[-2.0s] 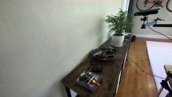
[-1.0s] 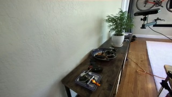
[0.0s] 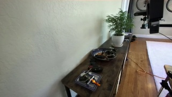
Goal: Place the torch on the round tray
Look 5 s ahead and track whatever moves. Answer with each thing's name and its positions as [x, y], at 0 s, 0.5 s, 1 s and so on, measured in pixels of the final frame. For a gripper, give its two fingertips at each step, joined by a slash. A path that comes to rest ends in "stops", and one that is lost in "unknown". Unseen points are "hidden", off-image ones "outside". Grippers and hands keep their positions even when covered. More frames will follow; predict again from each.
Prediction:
gripper: [151, 28]/[154, 33] [150, 30]/[152, 35] [135, 38]/[134, 45] [124, 46]/[121, 53] [124, 46]/[121, 54] [121, 48]/[119, 56] [114, 52]/[111, 60] [107, 54]/[105, 61] [106, 54]/[104, 62] [107, 56]/[106, 63] [105, 58]/[104, 66]

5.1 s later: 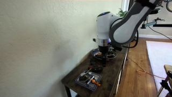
gripper: [104, 59]/[104, 66] [101, 62]/[101, 70] [98, 64]/[99, 72] [98, 66]/[99, 72] [99, 67]/[99, 71] [100, 66]/[100, 70] [100, 63]/[99, 66] [101, 61]/[101, 67] [103, 63]/[102, 69] [103, 65]/[103, 71] [102, 66]/[101, 72]

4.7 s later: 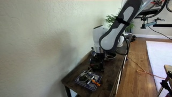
black torch: [98, 68] [98, 68] [98, 68] [98, 68] [98, 66] [99, 60] [100, 53] [101, 49] [101, 52] [101, 54] [101, 55]
gripper: [103, 65]/[103, 72] [101, 66]/[100, 72] [101, 68]/[100, 72] [101, 68]/[100, 71] [101, 66]/[100, 69] [101, 58]/[101, 60] [104, 51]/[103, 53] [103, 49]/[102, 51] [102, 51]/[101, 53] [103, 53]/[102, 56] [102, 52]/[101, 55]

